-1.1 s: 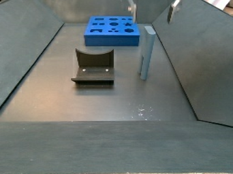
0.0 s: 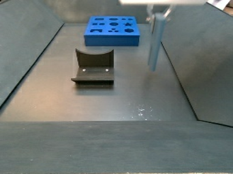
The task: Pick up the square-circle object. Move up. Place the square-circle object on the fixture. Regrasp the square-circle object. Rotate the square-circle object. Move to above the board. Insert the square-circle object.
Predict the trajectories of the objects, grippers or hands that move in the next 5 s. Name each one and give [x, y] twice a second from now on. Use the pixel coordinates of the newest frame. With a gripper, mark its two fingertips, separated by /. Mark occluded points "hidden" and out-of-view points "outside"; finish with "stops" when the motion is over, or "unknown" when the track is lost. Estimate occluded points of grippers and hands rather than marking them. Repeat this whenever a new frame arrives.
grey-blue square-circle peg: [156, 42] [167, 25] [179, 5] hidden hidden hidden hidden hidden [130, 2] stops
gripper: [149, 31]/[162, 32] [160, 8]/[175, 9] outside outside outside outside outside outside outside outside outside

